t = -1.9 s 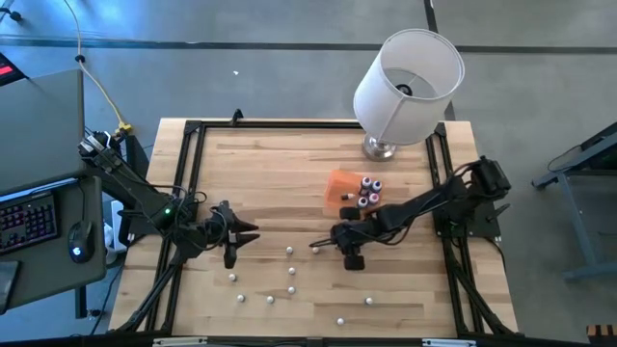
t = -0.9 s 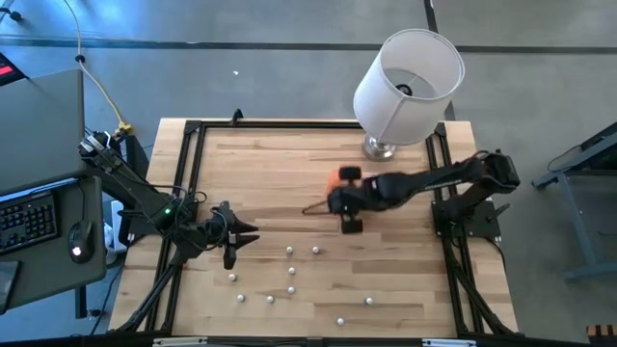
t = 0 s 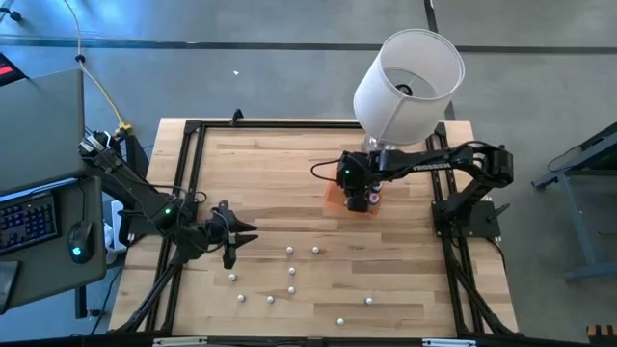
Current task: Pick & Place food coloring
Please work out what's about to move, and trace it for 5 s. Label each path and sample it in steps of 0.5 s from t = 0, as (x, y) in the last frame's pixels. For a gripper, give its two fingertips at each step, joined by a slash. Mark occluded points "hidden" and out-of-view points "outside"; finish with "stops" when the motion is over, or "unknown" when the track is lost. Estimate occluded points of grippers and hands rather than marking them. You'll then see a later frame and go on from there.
small white-capped food coloring bottle: (289, 251) (289, 251) (289, 251) (289, 251) (289, 251) (289, 251) hidden hidden hidden hidden (335, 188)
robot's left gripper: (257, 229)/(258, 236) (278, 233)/(280, 240) (288, 241)/(290, 247) (290, 245)/(291, 251) (290, 244)/(291, 250) (292, 244)/(294, 250) (306, 242)/(307, 245) (343, 195)/(344, 199) (343, 191)/(345, 196) (343, 187)/(346, 197) (303, 188)/(306, 199)
robot's right gripper: (347, 191)/(347, 184) (341, 192)/(341, 186) (363, 210)/(363, 209) (368, 232)/(368, 231) (367, 229)/(367, 228) (366, 229)/(366, 228) (366, 229)/(366, 228) (366, 228)/(366, 227) (366, 230)/(366, 227) (367, 236)/(365, 228) (362, 249)/(360, 241)

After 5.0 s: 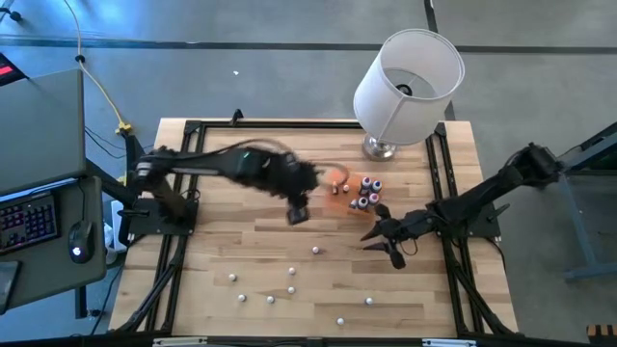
robot's left gripper: (303, 188)/(306, 199) (242, 240)/(247, 249) (223, 258)/(230, 265) (229, 268)/(234, 275) (229, 271)/(235, 279) (229, 272)/(235, 280) (230, 275)/(236, 282) (230, 272)/(237, 279) (229, 274)/(235, 281) (232, 272)/(239, 280) (236, 273)/(239, 277)
robot's right gripper: (362, 249)/(360, 241) (359, 261)/(356, 254) stops

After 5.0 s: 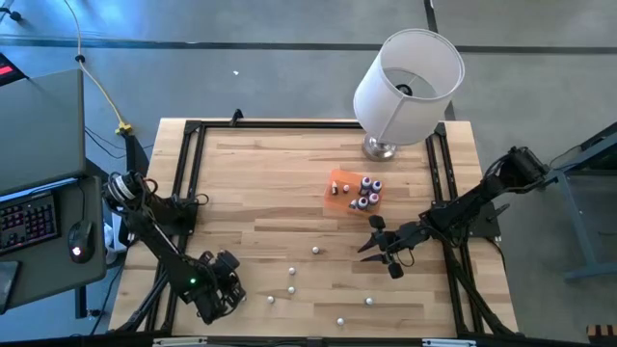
small white-capped food coloring bottle: (232, 276) hidden (329, 185) (342, 190) hidden hidden (350, 197) (350, 197) (350, 197) hidden hidden
small white-capped food coloring bottle: (368, 301) (368, 301) (368, 301) (368, 301) (368, 301) (368, 301) (368, 301) (365, 298) (346, 204) (338, 198) (332, 195)
robot's left gripper: (236, 273)/(239, 277) (278, 236)/(281, 239) (335, 184)/(337, 188) (347, 192)/(349, 195) (346, 194)/(349, 202) (350, 189)/(353, 199) (350, 208)/(352, 220) (349, 219)/(350, 232) (329, 217)/(330, 230) (322, 210)/(324, 223) (275, 207)/(282, 217)
robot's right gripper: (360, 261)/(358, 253) (361, 261)/(358, 253) (361, 261)/(358, 253) (362, 260)/(360, 253) (364, 268)/(361, 261) (379, 291)/(374, 284) (368, 308)/(363, 301) (363, 302)/(361, 298) (339, 206)/(342, 201) (334, 195)/(336, 189) (340, 203)/(342, 195)

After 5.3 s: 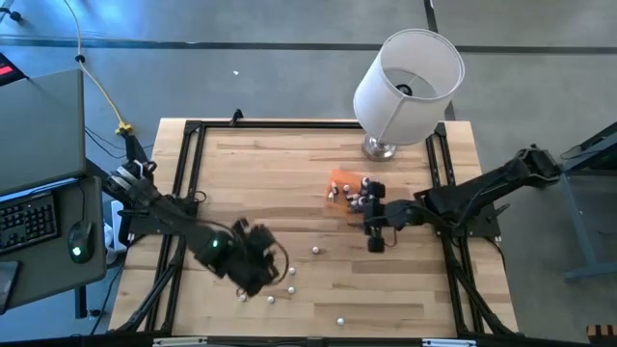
small white-capped food coloring bottle: (291, 271) (291, 271) (291, 271) (291, 271) (291, 268) (330, 234) (340, 200) hidden hidden (347, 201) (347, 201)
robot's left gripper: (271, 241)/(277, 251) (293, 259)/(295, 269) (298, 265)/(299, 276) (298, 268)/(299, 278) (297, 268)/(297, 274) (338, 230)/(339, 234) (348, 189)/(351, 192) (346, 189)/(350, 195) (359, 195)/(362, 204) (320, 223)/(320, 238) (263, 256)/(266, 273)
robot's right gripper: (347, 224)/(348, 214) (357, 253)/(355, 243) (358, 251)/(357, 242) (358, 252)/(356, 242) (358, 252)/(356, 242) (360, 256)/(359, 247) (369, 279)/(366, 270) (357, 318)/(351, 308) (342, 322)/(337, 312) (344, 327)/(339, 317) (337, 328)/(333, 318)

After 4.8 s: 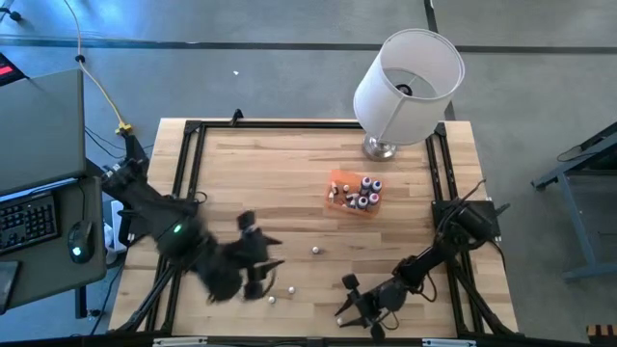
small white-capped food coloring bottle: (340, 321) (338, 321) (324, 297) (321, 188) (322, 170) stops
small white-capped food coloring bottle: (315, 251) (315, 251) (315, 251) (315, 251) (315, 251) (315, 250) (315, 250) (332, 206) (340, 190) stops
robot's left gripper: (282, 244)/(284, 261) (248, 270)/(251, 287) (248, 262)/(253, 276) (258, 251)/(264, 262) (264, 242)/(271, 252) (264, 243)/(271, 252) (264, 243)/(271, 253) (264, 243)/(271, 253) (264, 244)/(271, 254) (271, 228)/(279, 237) (303, 187)/(306, 197)
robot's right gripper: (340, 327)/(336, 317) (333, 330)/(329, 323) (315, 302)/(314, 296) (322, 203)/(322, 202) (318, 232)/(318, 226) (311, 254)/(311, 245) (312, 253)/(313, 246) (315, 219)/(317, 215) (340, 190)/(342, 186) (338, 190)/(341, 184) (346, 233)/(347, 226)

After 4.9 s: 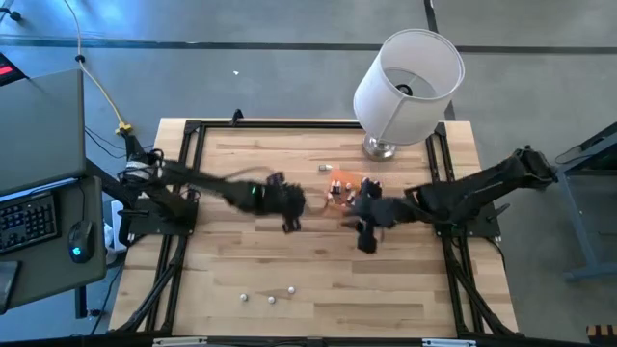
robot's left gripper: (296, 194)/(300, 205) (318, 171)/(320, 181) (321, 163)/(324, 172) (322, 165)/(324, 169) (308, 172)/(308, 172) (309, 162)/(310, 169) (282, 181)/(283, 189) (269, 207)/(270, 215) (263, 219)/(264, 228) stops
robot's right gripper: (341, 223)/(343, 215) (357, 248)/(358, 240) (356, 251)/(357, 243) (355, 255)/(355, 247) (355, 257)/(355, 250) (351, 242)/(352, 234) (336, 187)/(339, 181) (316, 172)/(318, 165) (318, 170)/(322, 162) (320, 167)/(324, 160) (321, 172)/(325, 165)

